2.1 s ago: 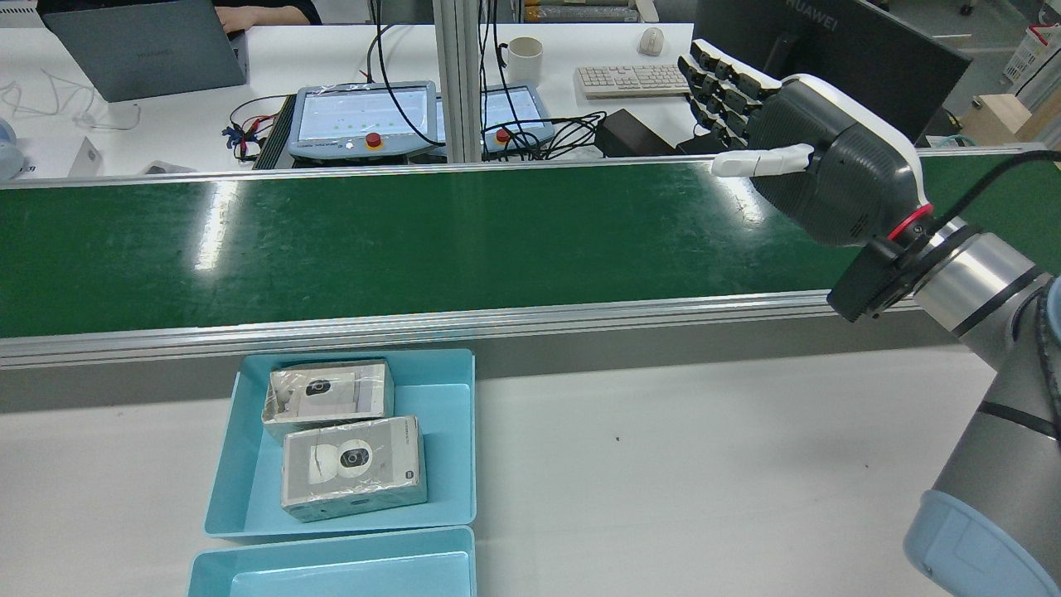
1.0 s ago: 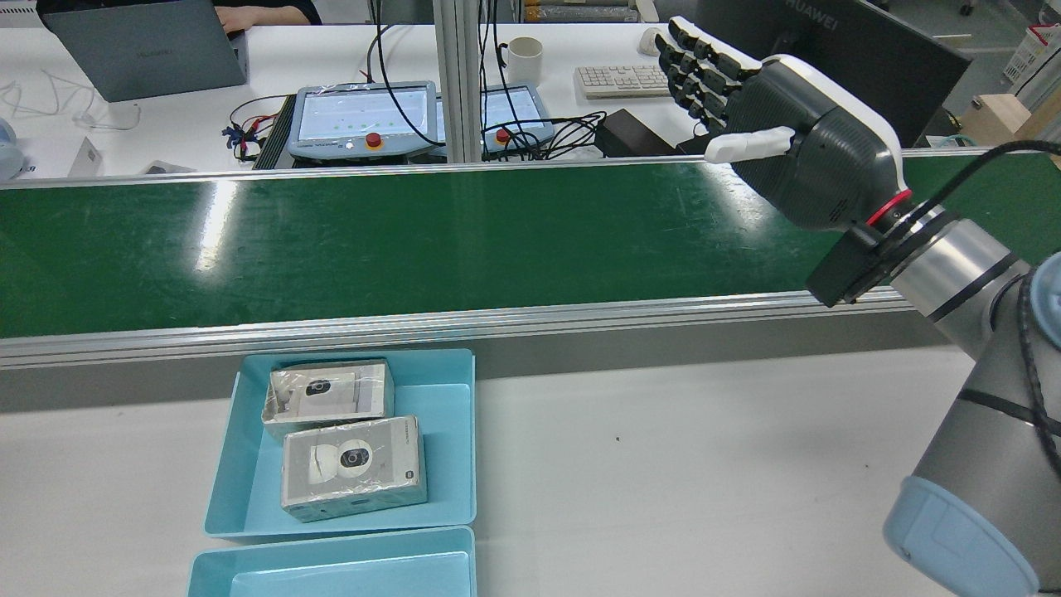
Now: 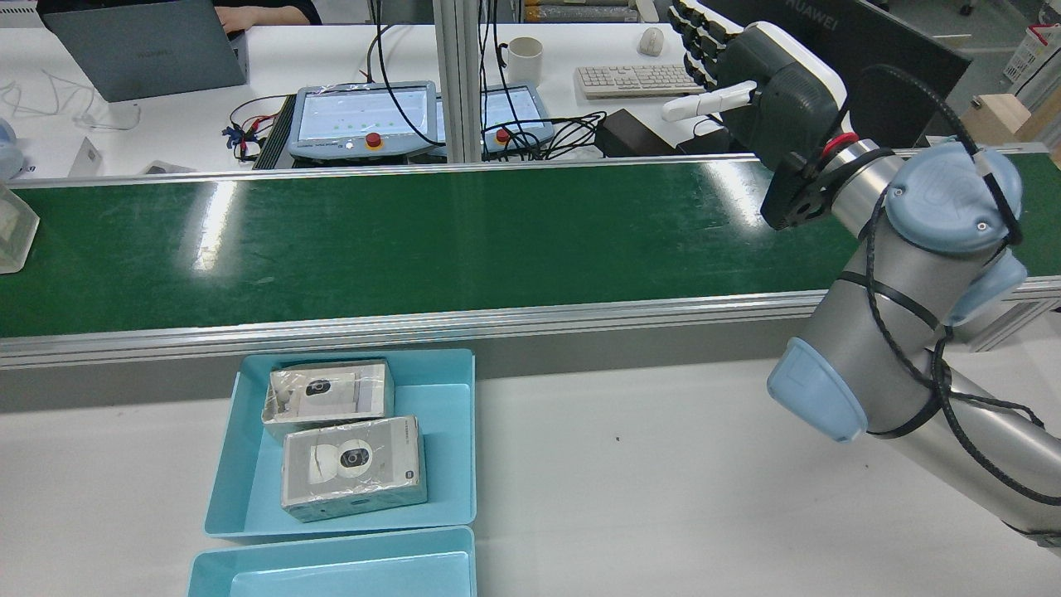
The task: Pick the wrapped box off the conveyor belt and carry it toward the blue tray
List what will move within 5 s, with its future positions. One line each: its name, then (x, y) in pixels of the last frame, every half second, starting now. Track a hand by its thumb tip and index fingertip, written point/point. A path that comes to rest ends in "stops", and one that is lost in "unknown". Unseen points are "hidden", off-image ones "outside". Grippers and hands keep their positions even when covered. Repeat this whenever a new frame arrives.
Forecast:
plastic-wrapped white box: (3, 219) (9, 212) (22, 205) (36, 197) (56, 194) (76, 191) (98, 191) (115, 190) (150, 189) (173, 189) (204, 187)
five-fingered robot hand: (665, 113)/(678, 0) (663, 121)/(670, 7) (661, 130)/(666, 27) (659, 138)/(663, 45) (651, 140)/(653, 46) (642, 142)/(644, 46) (640, 144)/(642, 48) (638, 144)/(641, 48) (626, 144)/(633, 50) (609, 142)/(619, 53) (599, 150)/(609, 61)

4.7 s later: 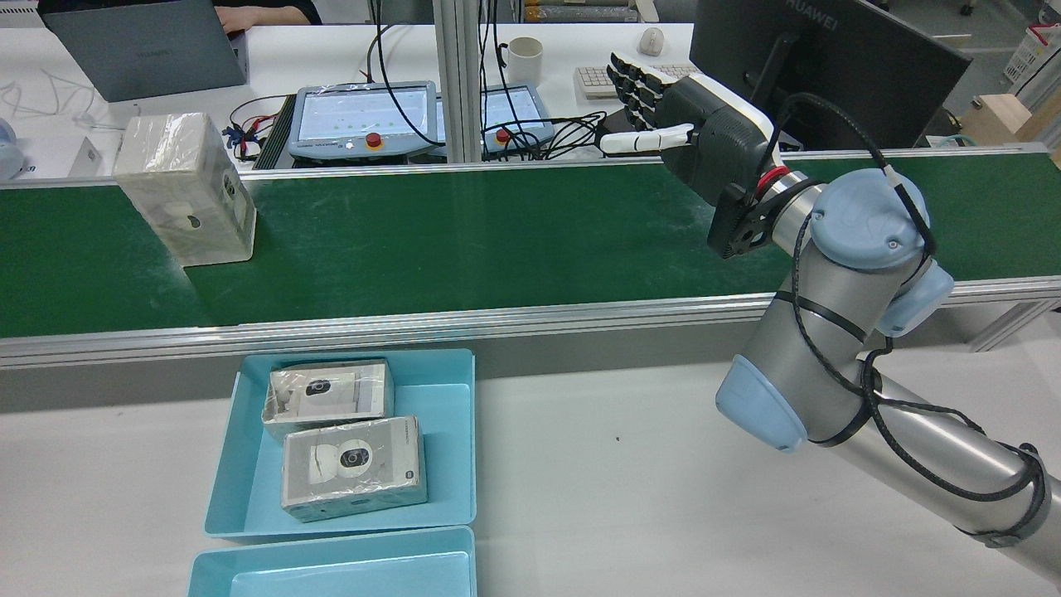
plastic-wrapped white box: (186, 187) (217, 187) (248, 186) (273, 184) (289, 184) (323, 183) (348, 181) (376, 180) (409, 179) (431, 179) (457, 177)
five-fingered robot hand: (602, 144)/(612, 56) (598, 154)/(607, 64) (593, 163)/(603, 72) (585, 178)/(595, 84) (582, 182)/(592, 88) (574, 196)/(581, 91) (581, 191)/(592, 94) stops

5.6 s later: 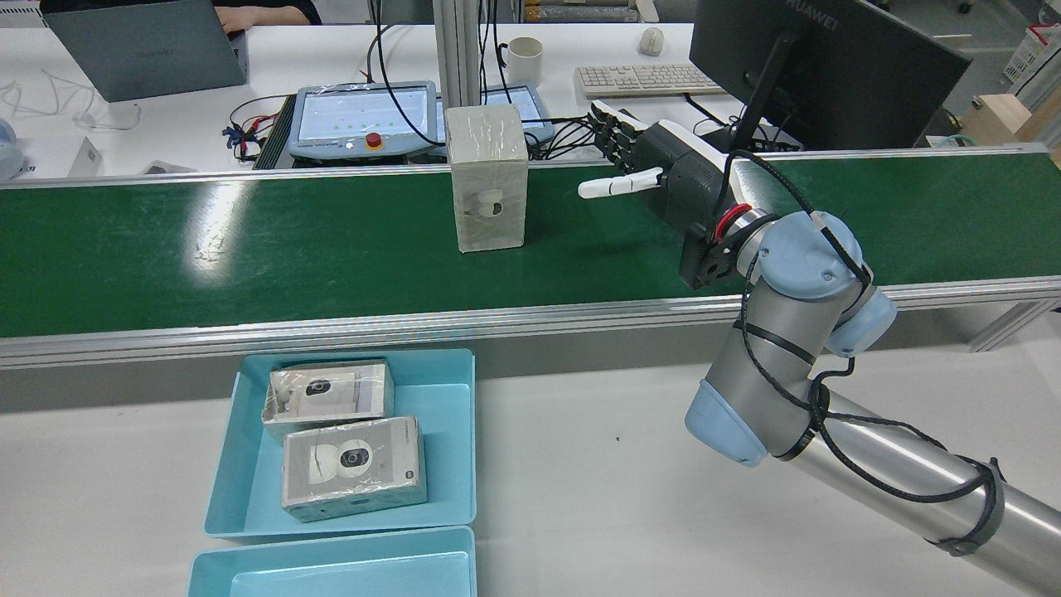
plastic-wrapped white box: (487, 176) (513, 175) (538, 174) (565, 173) (584, 173) (579, 183) (559, 200) (483, 255) (405, 338) (357, 414) (309, 490)
five-fingered robot hand: (580, 191)/(592, 101) (578, 193)/(590, 103) (576, 195)/(588, 105) (576, 195)/(587, 107) (576, 191)/(584, 109) (572, 180)/(573, 114) (564, 166)/(555, 120) (486, 223)/(468, 158) (400, 331)/(385, 227) (355, 436)/(324, 288) (320, 537)/(256, 341)

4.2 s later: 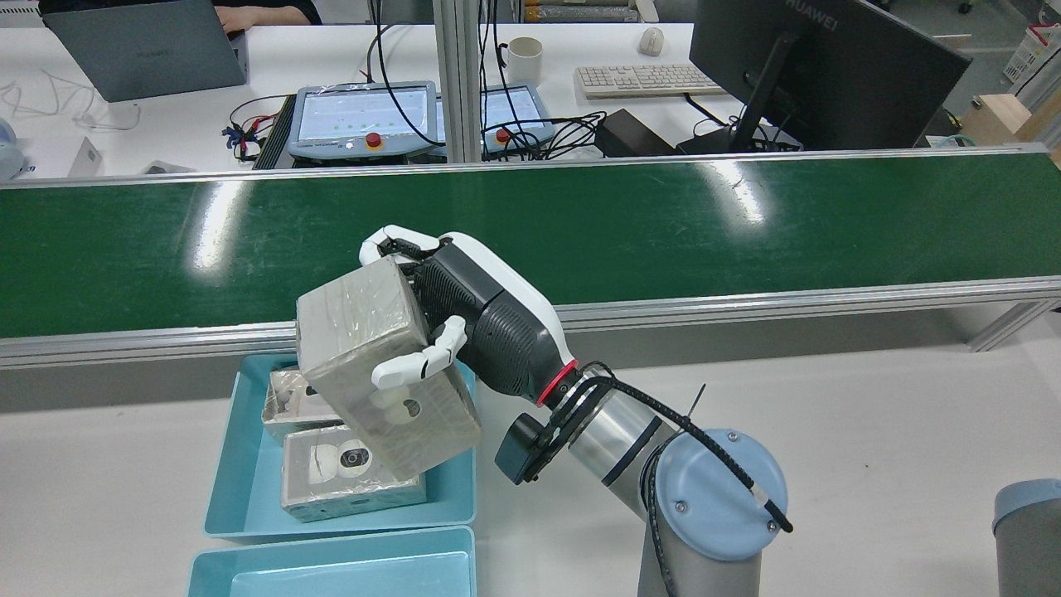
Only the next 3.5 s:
plastic-wrapped white box: (385, 370) (337, 446) (289, 522) (302, 554) (325, 577) (337, 589) stops
five-fingered robot hand: (375, 378)/(363, 257) (340, 479)/(295, 310) (305, 580)/(228, 363) (286, 589)/(214, 382) (270, 582)/(211, 395) (333, 493)/(293, 331) (477, 321)/(461, 188) (572, 207)/(572, 95)

